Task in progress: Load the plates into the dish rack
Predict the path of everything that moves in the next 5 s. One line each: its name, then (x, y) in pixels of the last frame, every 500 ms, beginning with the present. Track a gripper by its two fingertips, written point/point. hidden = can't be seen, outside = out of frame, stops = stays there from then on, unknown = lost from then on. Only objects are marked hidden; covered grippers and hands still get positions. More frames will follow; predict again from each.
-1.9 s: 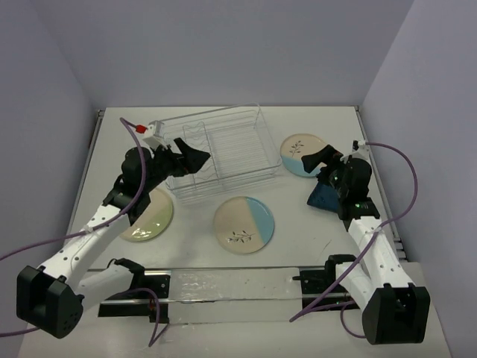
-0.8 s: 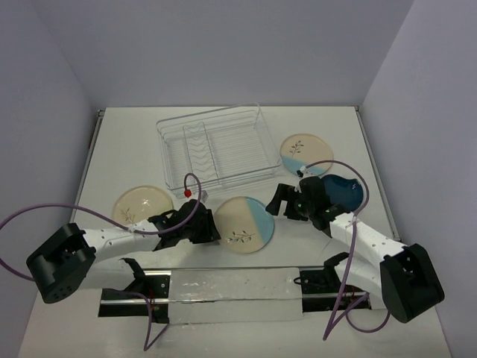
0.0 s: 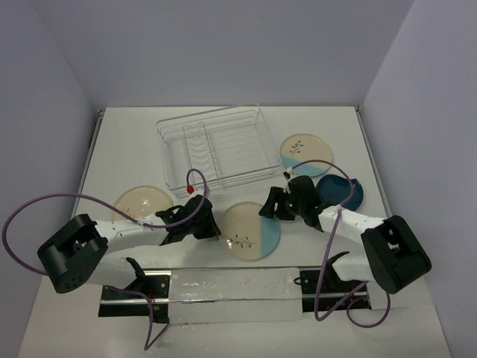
large cream and blue plate: (250, 230) (250, 233) (249, 231) (247, 233) (252, 223) (262, 179) (241, 104) (206, 107) (191, 114) (189, 117) (192, 126)
robot's left gripper: (219, 232)/(220, 232) (220, 232)/(220, 232) (220, 232)/(220, 232) (220, 233)/(221, 233) (216, 225)/(226, 225) (197, 177)/(220, 173) (138, 146)/(157, 129) (114, 151)/(130, 132) (115, 158)/(130, 138) stops
robot's right gripper: (259, 213)/(272, 215) (265, 216)/(273, 217) (263, 213)/(272, 215) (251, 224)/(255, 225) (257, 217)/(259, 217) (271, 177)/(273, 176) (247, 101)/(250, 99) (214, 106)/(214, 102) (198, 109)/(198, 106) (198, 116)/(197, 113) (197, 124)/(197, 121)

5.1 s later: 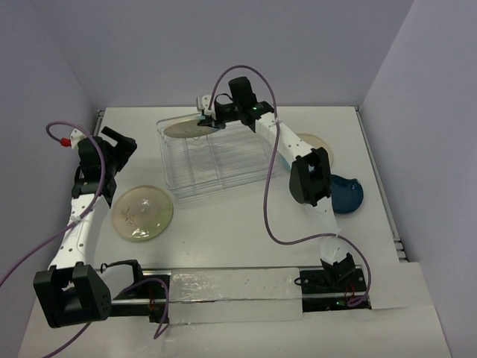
robot's left gripper: (117, 159)/(132, 140) (118, 159)/(133, 139) (121, 158)/(136, 139) (126, 159)/(140, 141) (126, 159)/(140, 141) (121, 161)/(136, 142) (119, 207)/(130, 184) (121, 233)/(127, 208) (119, 234)/(123, 210) (104, 235)/(106, 209) (110, 246)/(112, 221)
robot's right gripper: (197, 124)/(197, 121) (195, 127)/(195, 124) (192, 124)/(192, 121) (190, 115)/(190, 109) (189, 121)/(191, 98) (191, 116)/(195, 91) (182, 118)/(197, 98) (177, 173)/(199, 160) (174, 196)/(195, 188) (170, 205)/(190, 196) (164, 202)/(185, 194)

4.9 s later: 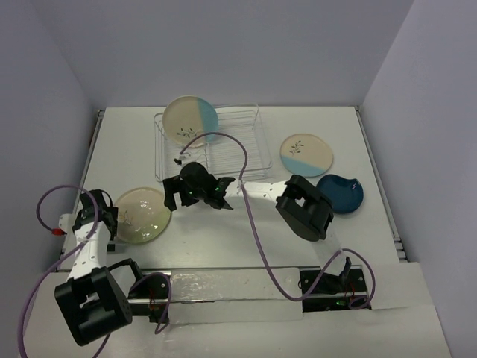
cream and green plate: (141, 216) (141, 216) (140, 216) (139, 215) (136, 214) (131, 210) (125, 207) (122, 208) (125, 208) (134, 204) (147, 191)
white wire dish rack: (212, 148) (209, 143) (206, 140) stops
robot's left gripper: (109, 245)/(111, 219) (108, 241)/(112, 217) (109, 236)/(114, 213) (109, 233)/(115, 210) (109, 232)/(115, 213) (108, 232)/(114, 214) (106, 233)/(112, 214) (106, 228)/(111, 210) (110, 227)/(115, 204) (112, 219)/(118, 194) (105, 208)/(110, 182)
robot's right gripper: (166, 203)/(187, 195) (155, 198)/(176, 191) (155, 204)/(177, 198) (148, 213)/(168, 206) (146, 204)/(163, 200) (144, 197)/(157, 195) (138, 191)/(148, 190) (125, 209)/(131, 207) (137, 212)/(141, 212) (149, 207)/(152, 206) (164, 198)/(166, 197)

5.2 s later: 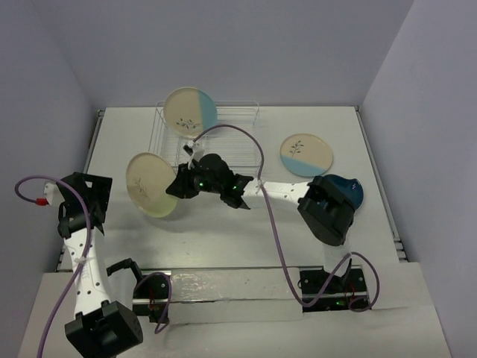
cream and green plate: (152, 185) (175, 147) (189, 126) (192, 118) (183, 122) (181, 123) (180, 124) (181, 126) (184, 125) (187, 123) (187, 123)
robot's left gripper: (103, 206)/(108, 180) (100, 202)/(105, 176) (99, 196)/(105, 171) (101, 191)/(107, 167) (102, 190)/(108, 165) (104, 189)/(109, 165) (105, 190)/(111, 166) (106, 190)/(112, 166) (106, 189)/(112, 166) (106, 189)/(112, 165) (103, 185)/(110, 161)
robot's right gripper: (167, 189)/(170, 188) (185, 143)/(187, 140) (201, 95)/(203, 92) (197, 108)/(198, 104) (186, 112)/(186, 109) (185, 116)/(185, 113) (185, 118)/(186, 115) (187, 119)/(188, 116) (191, 120)/(193, 114) (190, 122)/(198, 106) (194, 100)/(209, 81)

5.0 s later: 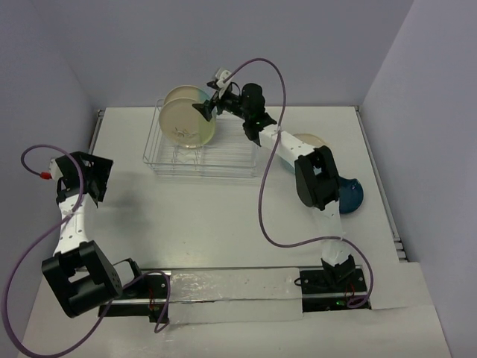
cream and blue plate: (306, 155) (306, 155) (306, 155) (306, 155) (306, 155) (304, 154) (296, 156) (293, 171) (285, 186) (274, 199) (263, 206)
robot's left gripper: (104, 187)/(110, 163) (115, 174)/(126, 151) (156, 162)/(174, 146) (172, 165)/(192, 154) (176, 163)/(197, 153) (177, 161)/(198, 151) (179, 160)/(200, 151) (182, 162)/(202, 153) (185, 163)/(206, 155) (199, 179)/(219, 173) (216, 201)/(231, 198)
robot's right gripper: (193, 104)/(207, 85) (232, 87)/(255, 77) (310, 103)/(332, 110) (322, 132)/(340, 139) (326, 150)/(338, 155) (329, 153)/(330, 154) (323, 162)/(323, 162) (321, 176)/(322, 176) (313, 186)/(314, 186) (303, 195)/(303, 195) (293, 198)/(293, 198)

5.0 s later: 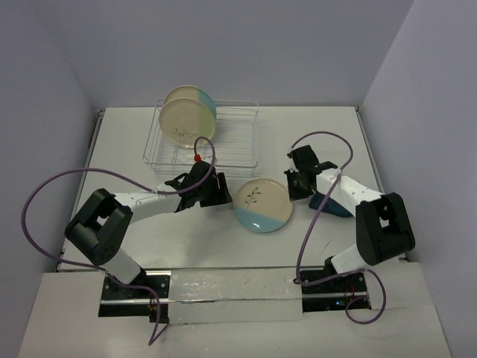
cream and blue plate: (262, 206) (257, 209) (257, 209) (257, 209) (257, 210) (258, 210) (256, 207) (252, 200) (260, 201) (281, 187) (297, 141)
robot's left gripper: (218, 201)/(232, 199) (228, 205)/(232, 204) (231, 203)/(231, 203) (231, 202)/(231, 202) (231, 201)/(231, 201) (232, 201)/(232, 201) (230, 200)/(230, 200) (230, 198)/(230, 198) (236, 206)/(236, 206) (221, 188)/(241, 187) (184, 161)/(205, 154)
robot's right gripper: (292, 199)/(292, 199) (287, 204)/(287, 204) (284, 204)/(286, 204) (279, 205)/(285, 207) (278, 209)/(286, 212) (274, 207)/(287, 211) (272, 203)/(282, 207) (265, 191)/(272, 193) (266, 198)/(268, 199) (289, 184)/(291, 185) (295, 121)/(299, 120)

